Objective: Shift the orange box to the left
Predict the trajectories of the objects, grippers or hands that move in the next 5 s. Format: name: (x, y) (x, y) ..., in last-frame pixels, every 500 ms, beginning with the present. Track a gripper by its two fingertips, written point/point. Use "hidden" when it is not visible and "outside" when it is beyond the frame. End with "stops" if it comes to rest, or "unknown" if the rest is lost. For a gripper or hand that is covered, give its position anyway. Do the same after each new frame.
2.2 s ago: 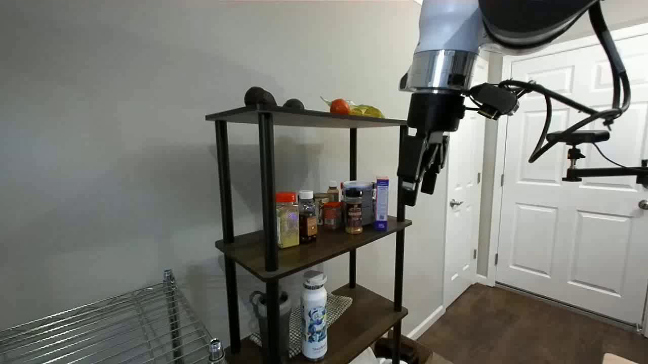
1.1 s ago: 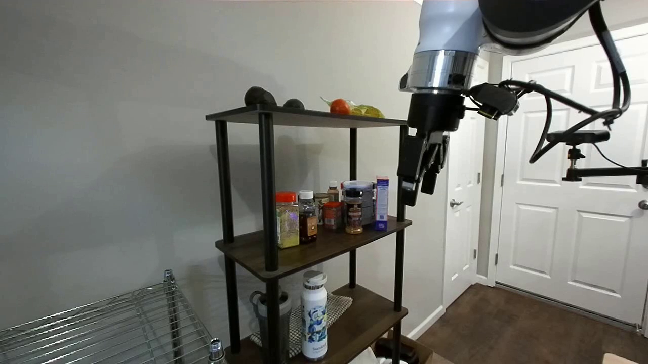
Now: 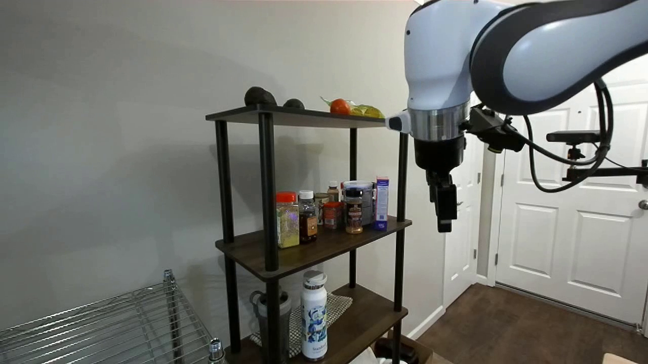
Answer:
gripper: (436, 201)/(443, 229) (435, 204)/(456, 232) (432, 211)/(464, 235) (427, 209)/(465, 226) (419, 198)/(459, 211) (419, 198)/(459, 210) (406, 204)/(444, 214) (394, 202)/(429, 207) (382, 191)/(413, 194) (372, 189)/(401, 191) (368, 194)/(396, 195)

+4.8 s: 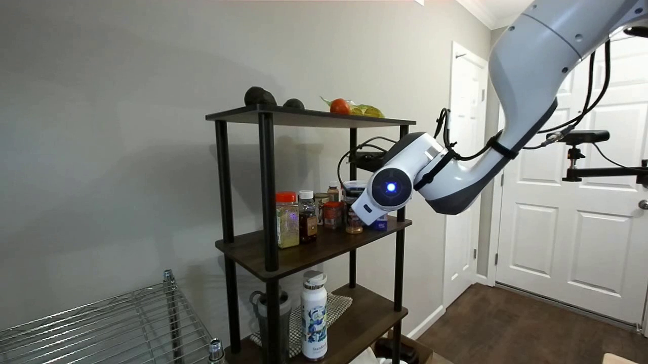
orange and blue box: (382, 203) (382, 203) (381, 203) (381, 203) (384, 203) (387, 205) (394, 214) (401, 223) (406, 231) stops
gripper: (368, 193)/(397, 195) (371, 195)/(398, 196) (369, 190)/(396, 189) (373, 186)/(389, 186) (379, 186)/(389, 186) (382, 187)/(393, 187) (390, 189)/(401, 189) (395, 198)/(407, 197) (398, 212)/(410, 211) stops

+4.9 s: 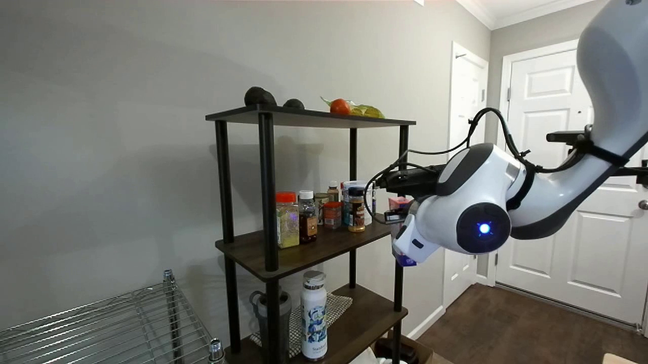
orange and blue box: (403, 232) (392, 226) (381, 221) (370, 214) (363, 204) (355, 202) (344, 205) (335, 207) (328, 210) stops
gripper: (394, 211)/(407, 210) (382, 209)/(395, 207) (366, 199)/(379, 196) (362, 195)/(376, 193) (357, 185)/(370, 183) (347, 181)/(360, 179) (336, 184)/(348, 183) (327, 188)/(339, 186) (319, 190)/(331, 189) stops

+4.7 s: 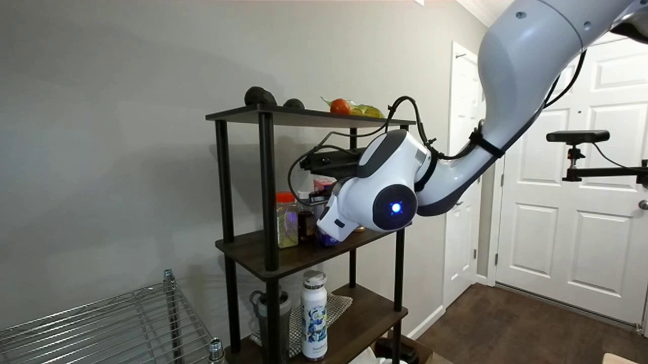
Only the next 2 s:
gripper: (319, 193)/(331, 191) (323, 191)/(334, 190) (318, 187)/(341, 184) (328, 192)/(357, 188) (348, 203)/(379, 200)

